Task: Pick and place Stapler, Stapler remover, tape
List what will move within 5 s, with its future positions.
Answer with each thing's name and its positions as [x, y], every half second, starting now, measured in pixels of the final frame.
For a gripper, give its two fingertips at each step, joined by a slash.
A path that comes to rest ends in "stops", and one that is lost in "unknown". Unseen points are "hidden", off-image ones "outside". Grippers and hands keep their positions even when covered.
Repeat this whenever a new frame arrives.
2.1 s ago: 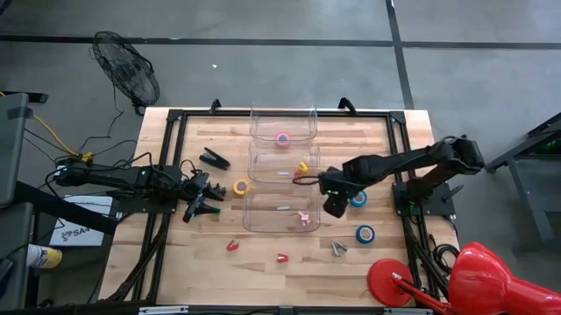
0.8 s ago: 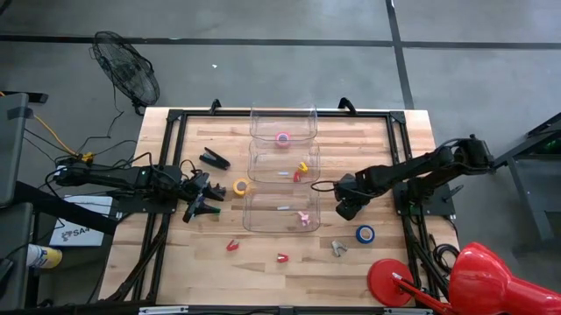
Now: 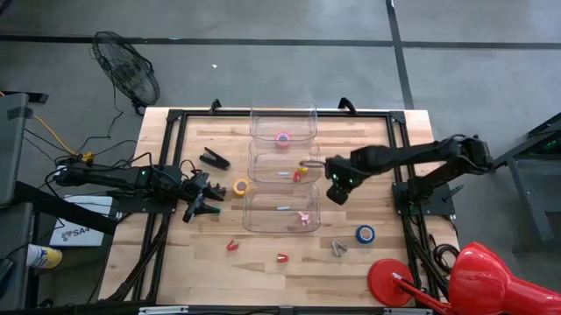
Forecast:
robot's right gripper: [340, 186]/[341, 185] [317, 154]/[318, 153] [287, 132]/[288, 131] [280, 136]/[280, 135] [277, 139]/[278, 138] [277, 141]/[279, 140] [275, 143]/[278, 141] [278, 140]/[283, 136] [298, 142]/[303, 137] [328, 172]/[333, 167] [346, 207]/[352, 203]

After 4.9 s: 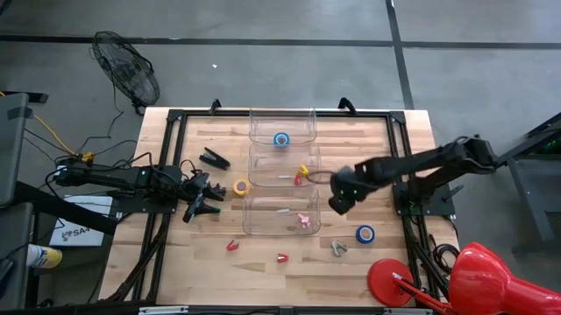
dark blue tape roll: [365, 234] [365, 234] [365, 234] [364, 234] [358, 234] [355, 220] [354, 212] hidden hidden hidden [281, 135]
robot's right gripper: [343, 202]/[348, 198] [348, 217]/[357, 214] [349, 235]/[361, 232] [346, 240]/[357, 238] [346, 241]/[350, 240] [340, 232]/[342, 231] [341, 198]/[343, 197] [321, 148]/[322, 147] [295, 136]/[297, 135] [275, 135]/[277, 133] [273, 139]/[275, 138]

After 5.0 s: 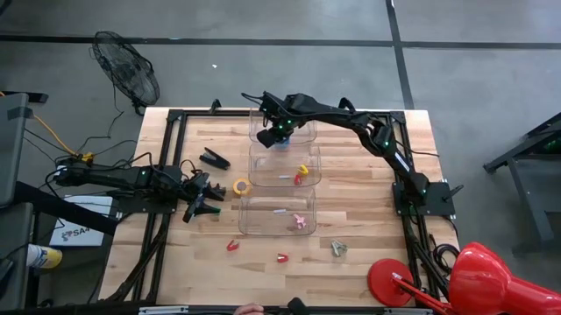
robot's right gripper: [273, 139]/[275, 138] [274, 140]/[277, 138] [274, 141]/[279, 138] [291, 142]/[298, 137] [308, 159]/[315, 153] [336, 200]/[344, 195] [335, 233]/[346, 223] [331, 247]/[342, 237] [331, 257]/[341, 247] [335, 255]/[344, 247] [339, 253]/[343, 249]

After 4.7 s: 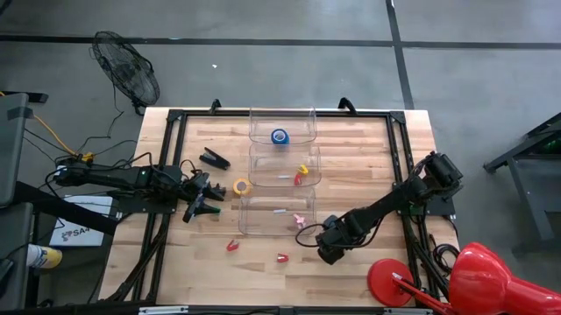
robot's right gripper: [336, 254]/[344, 247] [339, 253]/[343, 249] [336, 241]/[340, 238] [306, 214]/[309, 211] [287, 220]/[290, 215] [286, 221]/[290, 214] [285, 222]/[291, 213] [284, 221]/[290, 211] [282, 220]/[290, 207] [289, 228]/[292, 211] [296, 259]/[294, 240]

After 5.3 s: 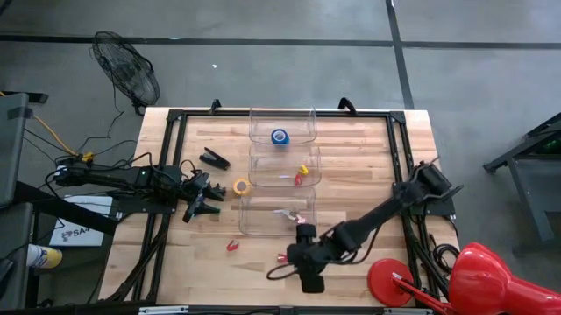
robot's right gripper: [295, 274]/[293, 255] [286, 273]/[286, 254] [284, 274]/[284, 255] [290, 287]/[291, 269] [282, 287]/[290, 274] [282, 287]/[288, 272] [291, 281]/[293, 264] [287, 266]/[290, 249] [281, 262]/[284, 245] [282, 262]/[284, 251] [282, 263]/[283, 260]

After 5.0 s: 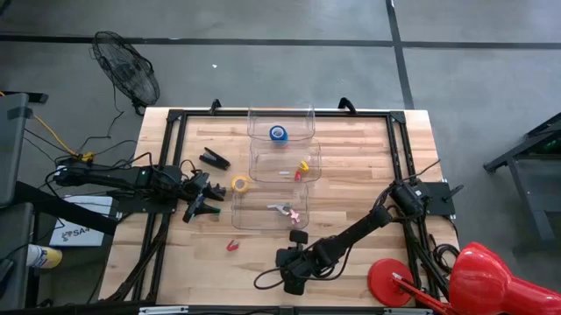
red staple remover: [298, 175] [298, 175] [298, 175] hidden hidden hidden [309, 179] stops
robot's right gripper: [282, 263]/[283, 260] [280, 281]/[281, 278] [283, 260]/[284, 257] [295, 186]/[295, 183] [302, 156]/[303, 154] [306, 170]/[308, 165] [299, 169]/[303, 161] [302, 171]/[307, 162] [327, 194]/[327, 185] [337, 195]/[337, 186] [343, 203]/[340, 193]

